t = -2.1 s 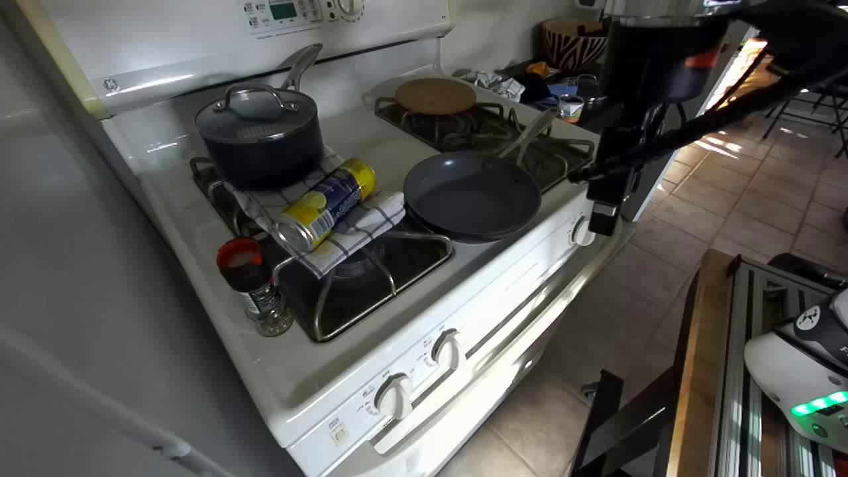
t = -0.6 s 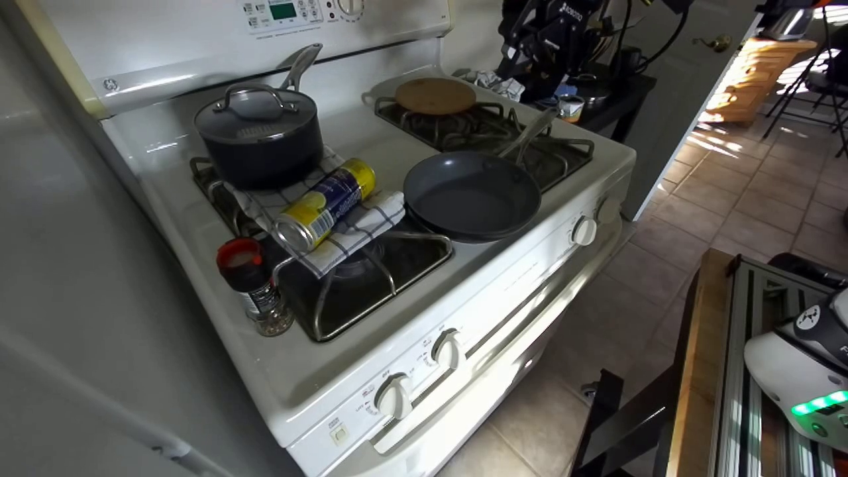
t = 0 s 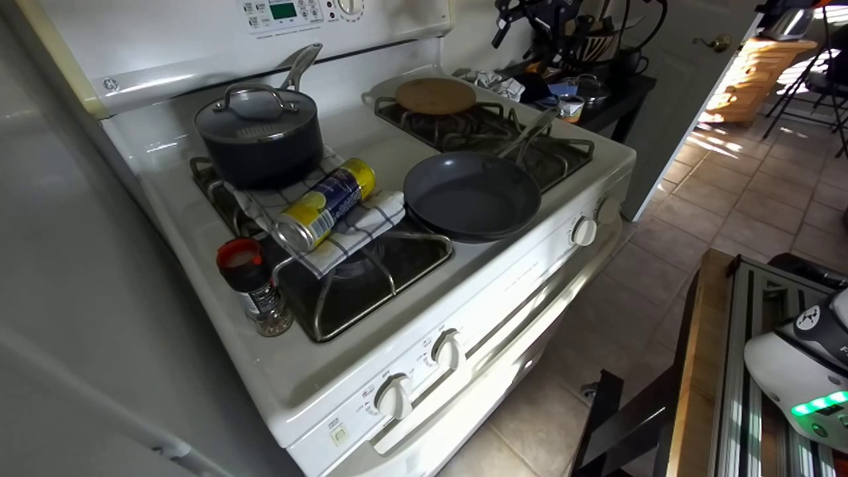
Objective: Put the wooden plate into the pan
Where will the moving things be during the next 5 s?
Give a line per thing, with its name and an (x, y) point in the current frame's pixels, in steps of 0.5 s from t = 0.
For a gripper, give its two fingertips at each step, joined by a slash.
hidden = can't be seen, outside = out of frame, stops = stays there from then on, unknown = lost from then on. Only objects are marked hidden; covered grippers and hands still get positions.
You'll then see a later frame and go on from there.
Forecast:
round brown wooden plate: (436, 95) (436, 95) (436, 95) (436, 95) (436, 95) (436, 95) (436, 95) (429, 94) (420, 88) (411, 86) (402, 90)
gripper: (536, 72)/(495, 48) (516, 86)/(479, 61) (509, 87)/(477, 64) (512, 83)/(480, 62) (497, 89)/(468, 67) (484, 98)/(459, 73) (474, 103)/(449, 77) (460, 101)/(437, 70) (452, 86)/(436, 60) (441, 70)/(437, 64) (440, 60)/(440, 59)

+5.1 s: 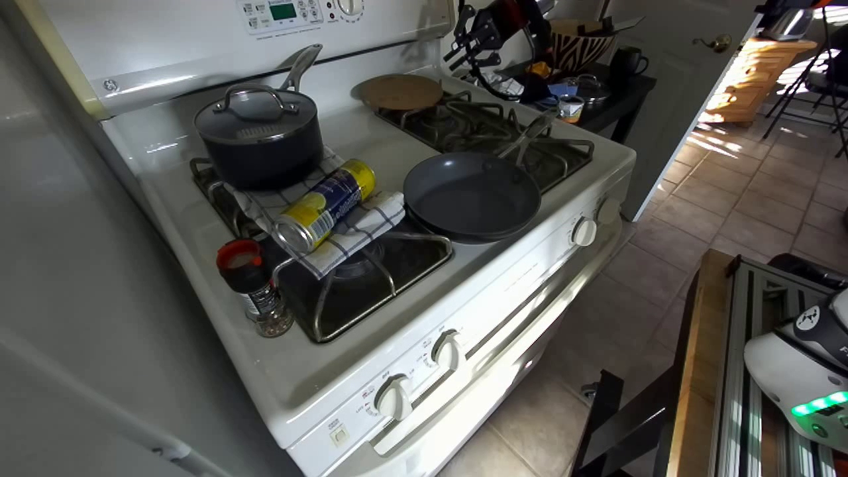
round brown wooden plate: (400, 91) (400, 91) (400, 91) (400, 91) (401, 91) (401, 88) (396, 85) (391, 83) (407, 78) (446, 70) (496, 68)
gripper: (448, 67)/(445, 62) (460, 91)/(440, 67) (450, 97)/(422, 68) (445, 100)/(416, 71) (436, 100)/(409, 71) (430, 91)/(404, 59) (419, 83)/(400, 56) (411, 77)/(406, 71) (410, 76)/(407, 72) (466, 56)/(463, 50) (538, 43)/(537, 37)

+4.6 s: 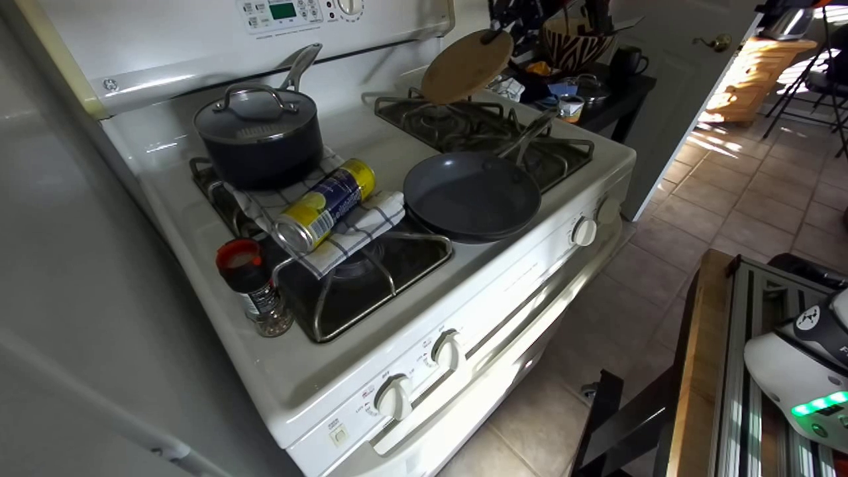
round brown wooden plate: (468, 66) (503, 69) (539, 72) (512, 69) (499, 78) (493, 111) (478, 140) (477, 156) (473, 164) (474, 171) (474, 179)
gripper: (484, 51)/(481, 46) (547, 45)/(547, 39) (548, 48)/(549, 42) (525, 33)/(526, 27) (502, 49)/(503, 43) (495, 81)/(498, 77) (476, 107)/(479, 103) (472, 121)/(475, 118) (468, 131)/(471, 128) (467, 140)/(470, 138) (472, 146)/(481, 138)

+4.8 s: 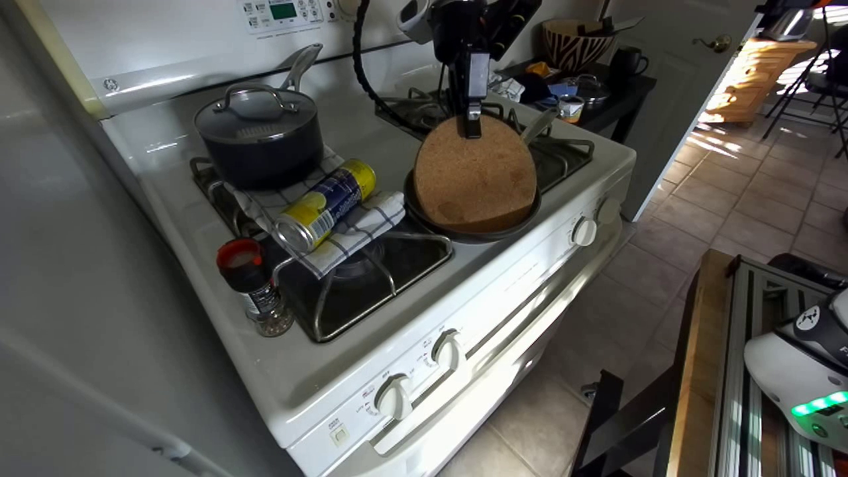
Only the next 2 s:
round brown wooden plate: (474, 175) (474, 186) (473, 196) stops
gripper: (469, 144)/(473, 140) (481, 137)/(492, 128) (488, 94)/(488, 96) (530, 73)/(514, 79) (563, 81)/(541, 88)

